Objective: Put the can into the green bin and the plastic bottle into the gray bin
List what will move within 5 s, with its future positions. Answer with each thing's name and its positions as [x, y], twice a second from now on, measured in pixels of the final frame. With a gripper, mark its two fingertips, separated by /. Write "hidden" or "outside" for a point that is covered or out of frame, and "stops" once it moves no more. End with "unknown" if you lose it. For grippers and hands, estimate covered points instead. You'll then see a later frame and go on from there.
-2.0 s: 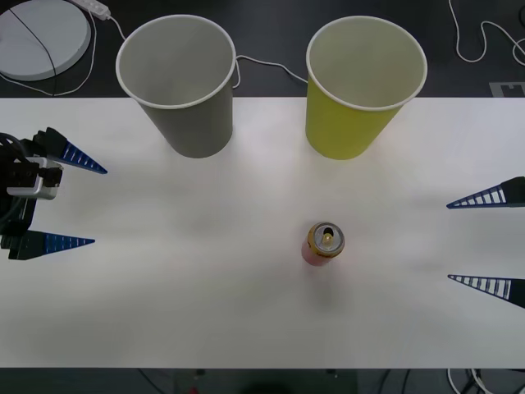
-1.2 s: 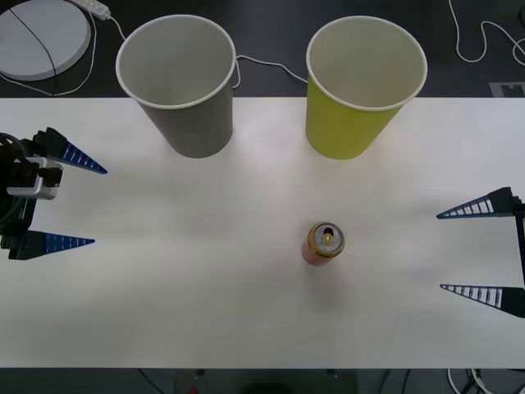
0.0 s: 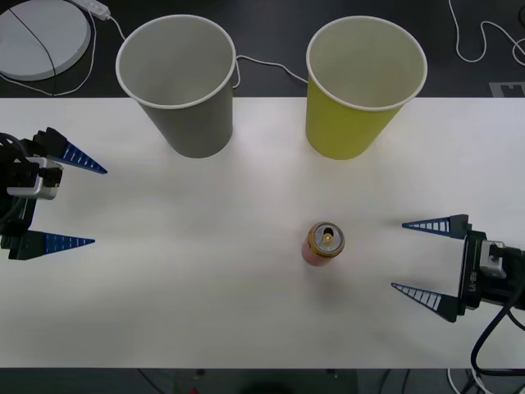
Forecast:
red and yellow soda can: [323, 244] [323, 244] [323, 244] [323, 244] [323, 244] [323, 244] [324, 245] [344, 247] [380, 247] [426, 212] [471, 177]
robot's right gripper: [393, 284]/[402, 229] [367, 280]/[381, 228] [340, 273]/[356, 224] [315, 274]/[331, 225] [302, 273]/[319, 224] [301, 263]/[313, 230] [303, 250]/[307, 239] [319, 256]/[322, 244] [357, 257]/[361, 245] [400, 241]/[405, 229] [464, 210]/[470, 200]

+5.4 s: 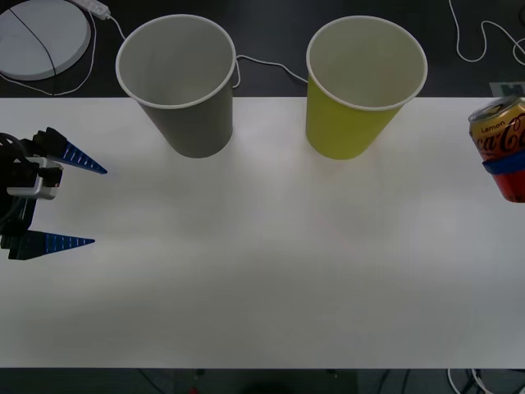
red and yellow soda can: [508, 149] [487, 88] [440, 51] [400, 33] [384, 39] [347, 79] [333, 95] [336, 98] stops
robot's right gripper: [487, 166]/[493, 157] [468, 108]/[474, 98] [420, 63]/[427, 55] [381, 46]/[390, 38] [368, 44]/[381, 29] [366, 51]/[396, 13] [406, 28]/outside [463, 59]/[468, 5] [501, 117]/[496, 49] [522, 187]/[512, 114] [521, 234]/[513, 160]

